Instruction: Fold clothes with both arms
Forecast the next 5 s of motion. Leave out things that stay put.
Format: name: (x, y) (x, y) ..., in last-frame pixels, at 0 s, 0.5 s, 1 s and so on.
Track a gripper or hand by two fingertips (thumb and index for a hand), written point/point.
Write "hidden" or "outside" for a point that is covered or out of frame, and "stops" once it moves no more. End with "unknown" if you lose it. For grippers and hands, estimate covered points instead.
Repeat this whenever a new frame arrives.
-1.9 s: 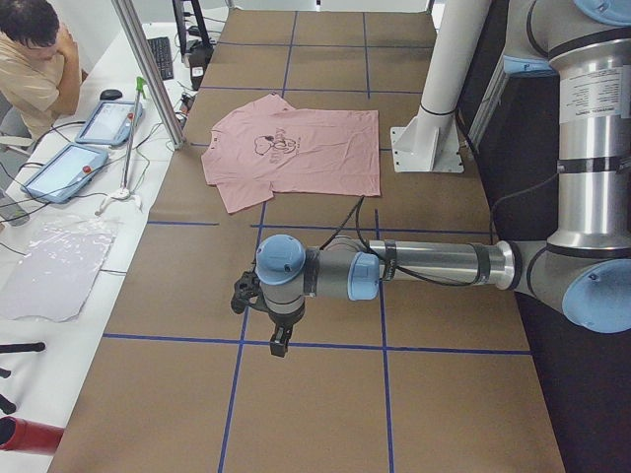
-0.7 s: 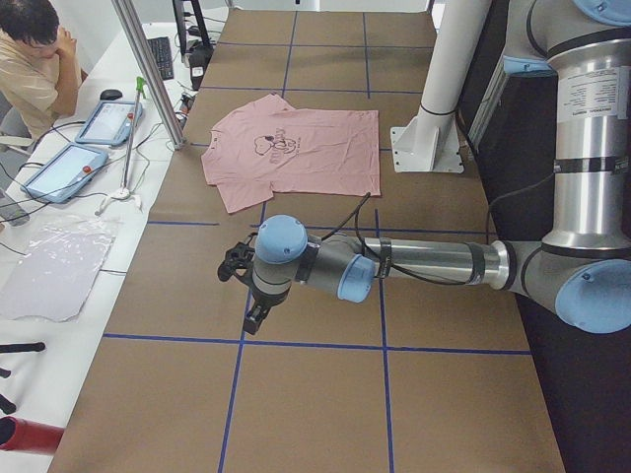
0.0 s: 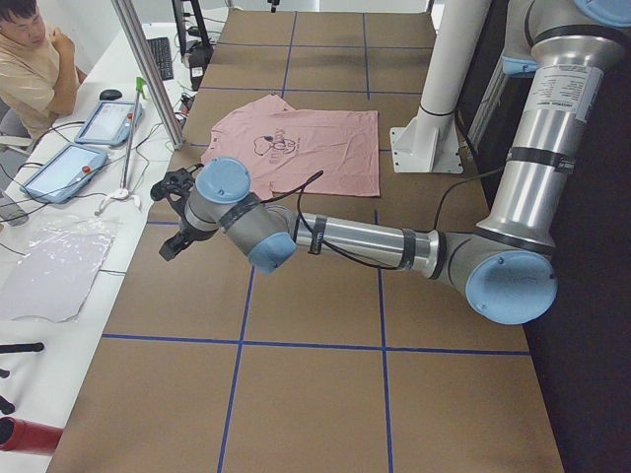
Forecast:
human hand on the left: (53, 37)/(53, 29) (50, 51)/(53, 43) (45, 63)/(51, 57) (15, 68)/(25, 68) outside outside outside outside outside (6, 64)/(20, 63) (9, 64)/(23, 64)
human hand on the right: outside outside (74, 83)/(81, 85) (68, 88)/(76, 92) (59, 82)/(61, 84) (50, 72)/(43, 70) (44, 67)/(33, 64) stops
robot's left gripper: (173, 255)/(202, 233) (189, 232)/(217, 214) (193, 231)/(220, 213) stops
robot's right gripper: (274, 14)/(271, 5) (262, 50)/(263, 42) (265, 80)/(268, 72) (268, 91)/(270, 84) (272, 97)/(274, 90) (273, 98)/(274, 92) (272, 96)/(272, 96) (271, 92)/(271, 92) (265, 94)/(265, 94) (254, 110)/(254, 110) (253, 116)/(254, 114)

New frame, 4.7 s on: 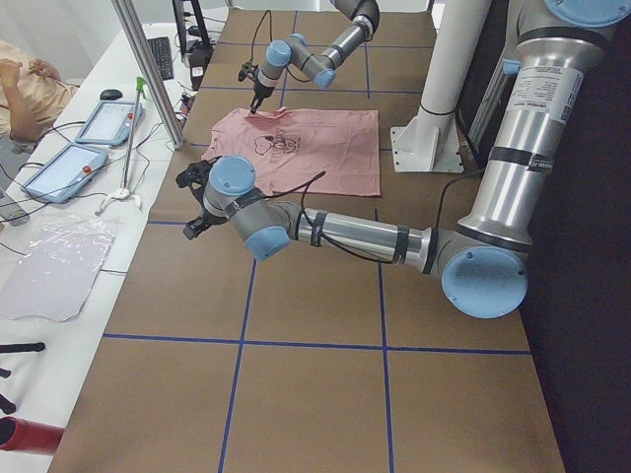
human hand on the left: (6, 64)/(20, 63) (11, 64)/(25, 65) (16, 65)/(30, 66) (22, 65)/(35, 68) (29, 67)/(43, 69) (32, 67)/(46, 65) (33, 64)/(44, 59) (34, 65)/(46, 64) (34, 67)/(47, 68) stops
human hand on the right: (41, 70)/(30, 68) (40, 67)/(30, 63) (39, 63)/(31, 58) (38, 60)/(32, 52) (45, 71)/(39, 73) (47, 70)/(42, 69) (45, 62)/(40, 51) (48, 70)/(42, 65) (49, 74)/(42, 70) (49, 74)/(41, 68) (48, 72)/(35, 66)
robot's left gripper: (195, 234)/(222, 215) (195, 235)/(222, 216) (203, 229)/(225, 208) (218, 209)/(228, 192) (227, 207)/(231, 194) (230, 215)/(233, 204) (229, 217)/(232, 208) (231, 211)/(231, 210) (231, 192)/(232, 192) (242, 170)/(243, 170) (243, 156)/(243, 156)
robot's right gripper: (254, 113)/(254, 113) (251, 118)/(254, 112) (242, 106)/(247, 93) (238, 71)/(239, 60) (245, 56)/(244, 47) stops

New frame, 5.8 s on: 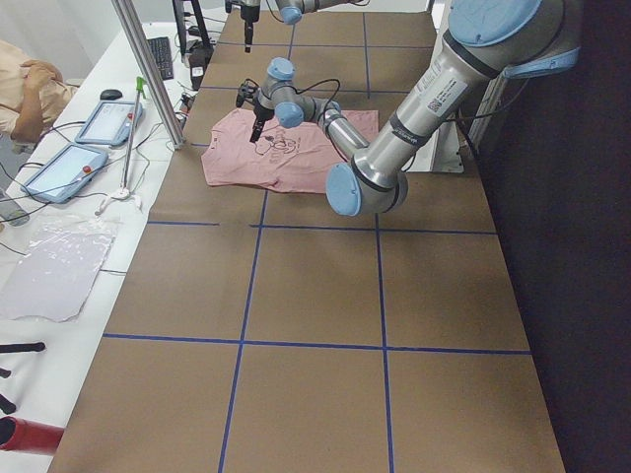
human hand on the left: (37, 72)/(50, 74) (32, 71)/(47, 72) (26, 71)/(42, 71) (17, 72)/(32, 72) (9, 73)/(23, 73) (7, 70)/(20, 67) (6, 66)/(18, 61) (11, 66)/(14, 59) (17, 67)/(10, 56) stops
human hand on the right: (45, 69)/(24, 64) (47, 71)/(30, 66) (47, 73)/(34, 70) (45, 76)/(36, 77) (44, 79)/(37, 84) stops
robot's left gripper: (255, 140)/(261, 123) (281, 136)/(288, 117) (325, 152)/(328, 131) (363, 179)/(360, 160) (377, 195)/(375, 183) (378, 198)/(376, 188) (379, 198)/(377, 191) (379, 195)/(378, 194) stops
robot's right gripper: (250, 56)/(250, 48) (282, 77)/(285, 69) (332, 89)/(337, 81) (359, 103)/(364, 95) (366, 105)/(370, 98) (366, 105)/(370, 98) (366, 105)/(370, 98) (366, 105)/(369, 98) (367, 106)/(372, 99) (374, 109)/(376, 106) (376, 111)/(379, 108)

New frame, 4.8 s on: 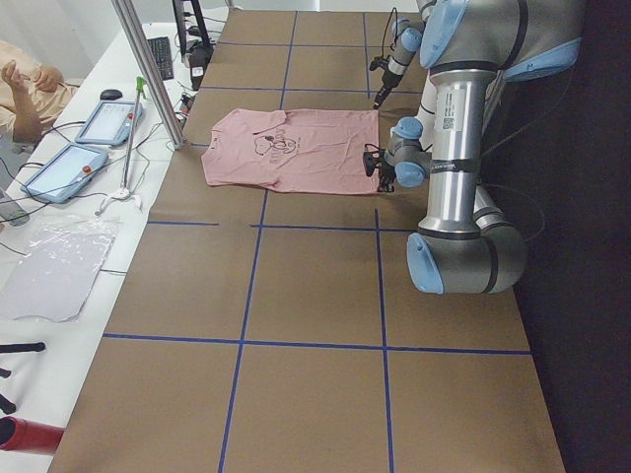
pink t-shirt: (294, 152) (294, 152) (294, 152) (294, 152) (294, 152) (303, 147) (314, 142) (314, 148) (309, 150) (303, 152) (298, 153)
human hand on the left: (18, 72)/(14, 61) (14, 70)/(10, 60) (11, 69)/(5, 59) (8, 67)/(1, 58) (11, 68)/(2, 55) (10, 69)/(2, 60) (9, 70)/(1, 66) (18, 66)/(12, 56) (16, 65)/(9, 57) (11, 66)/(4, 60) (11, 65)/(4, 60)
robot's left gripper: (379, 191)/(379, 191) (379, 190)/(379, 190) (379, 189)/(379, 189) (379, 188)/(379, 188) (379, 187)/(379, 187) (383, 172)/(383, 172) (403, 121)/(403, 121) (385, 118)/(385, 118) (335, 133)/(335, 133) (297, 145)/(297, 145) (273, 169)/(274, 168)
robot's right gripper: (375, 110)/(378, 107) (376, 112)/(379, 109) (376, 113)/(379, 110) (377, 114)/(379, 111) (376, 112)/(376, 112) (373, 98)/(373, 98) (384, 59)/(384, 59) (370, 59)/(370, 59) (329, 68)/(329, 68) (301, 74)/(301, 74) (275, 91)/(275, 91)

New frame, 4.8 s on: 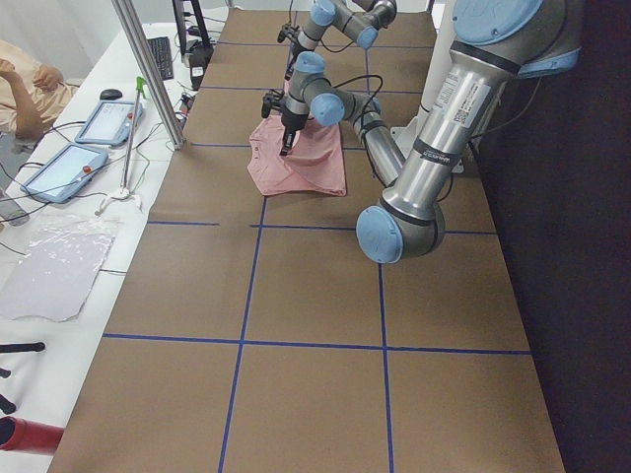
human hand on the left: (8, 66)/(1, 61) (16, 63)/(9, 58) (23, 61)/(16, 55) (16, 61)/(8, 54) (18, 61)/(10, 54) (20, 61)/(12, 54) outside outside outside outside (6, 67)/(2, 55)
robot's left gripper: (281, 157)/(281, 157) (265, 184)/(265, 184) (255, 187)/(259, 181) (272, 179)/(281, 160) (317, 179)/(319, 159) (341, 187)/(341, 174) (344, 193)/(343, 181) (344, 194)/(344, 186) (344, 194)/(344, 187) (344, 189)/(344, 189) (330, 190)/(330, 190)
robot's right gripper: (285, 82)/(285, 82) (264, 103)/(264, 103) (256, 105)/(260, 98) (260, 96)/(264, 84) (263, 93)/(266, 81) stops

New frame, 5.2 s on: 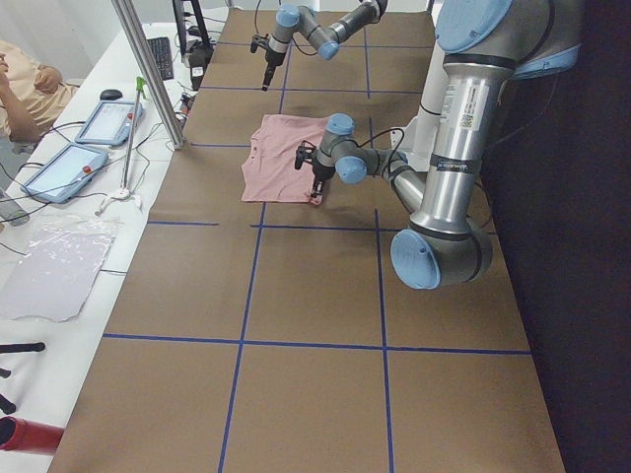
pink t-shirt: (290, 160) (275, 169) (264, 176) (257, 180) (253, 181) (253, 181) (253, 181) (253, 181) (255, 180) (260, 175) (265, 170)
human hand on the left: (6, 67)/(2, 55) (14, 65)/(9, 53) (18, 63)/(12, 51) (15, 61)/(6, 49) (13, 65)/(9, 55) (15, 80)/(24, 73) (22, 81)/(34, 76) (32, 78)/(42, 75) (36, 75)/(43, 72) (27, 71)/(29, 65) (19, 67)/(15, 58)
robot's left gripper: (314, 196)/(314, 196) (261, 214)/(261, 214) (205, 215)/(205, 215) (195, 226)/(197, 223) (199, 223)/(213, 207) (200, 219)/(214, 202) stops
robot's right gripper: (265, 92)/(268, 80) (266, 93)/(270, 82) (267, 94)/(271, 82) (269, 98)/(274, 87) (267, 117)/(274, 107) (273, 141)/(279, 131) (283, 149)/(287, 139) (285, 149)/(289, 141) (286, 149)/(288, 143) (287, 146)/(287, 145) (289, 142)/(289, 141)

